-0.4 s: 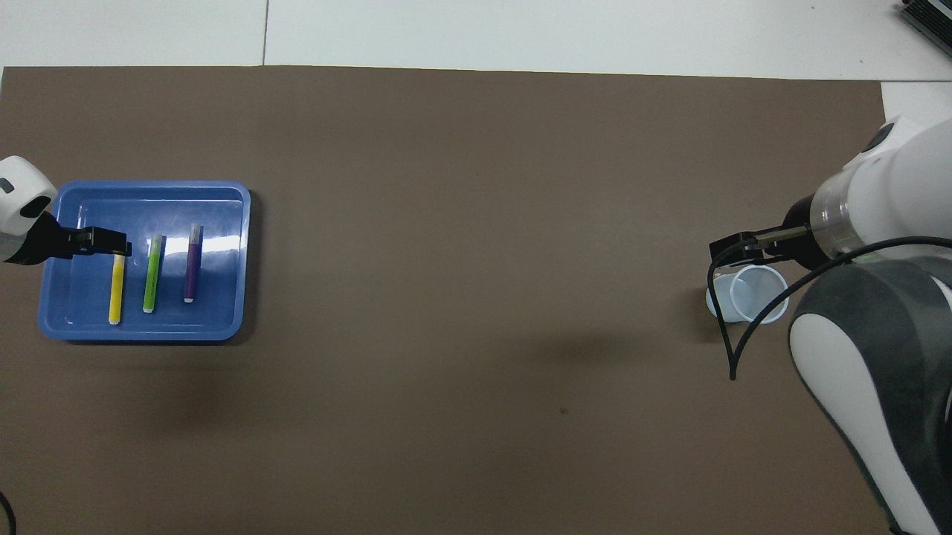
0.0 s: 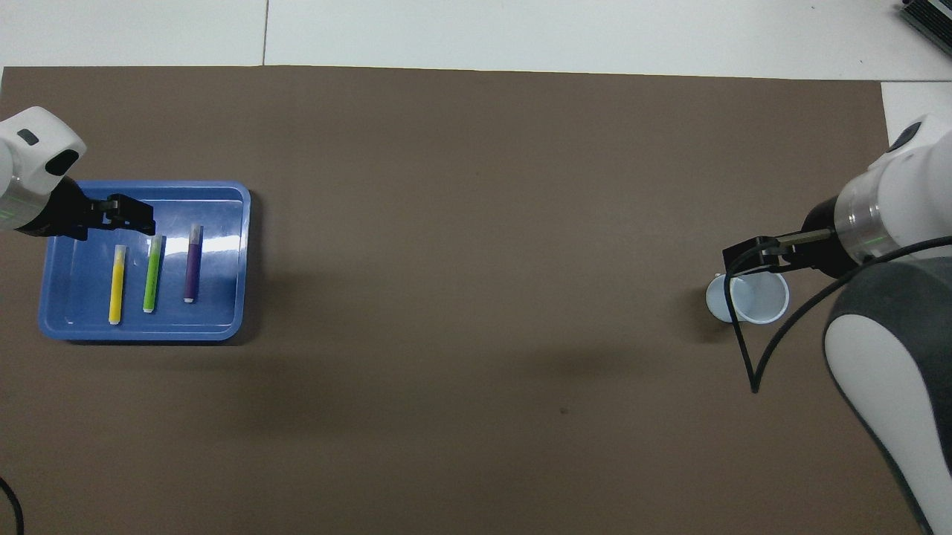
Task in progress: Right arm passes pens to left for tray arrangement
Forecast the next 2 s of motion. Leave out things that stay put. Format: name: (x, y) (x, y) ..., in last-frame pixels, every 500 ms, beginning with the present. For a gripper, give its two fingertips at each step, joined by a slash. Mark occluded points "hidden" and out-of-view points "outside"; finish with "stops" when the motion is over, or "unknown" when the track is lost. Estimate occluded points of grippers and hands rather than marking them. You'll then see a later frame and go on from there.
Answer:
robot's left gripper: (147, 226)/(83, 232) (160, 204)/(88, 209) (97, 212)/(17, 211) stops
robot's right gripper: (811, 260)/(734, 268) (833, 268)/(754, 274) stops

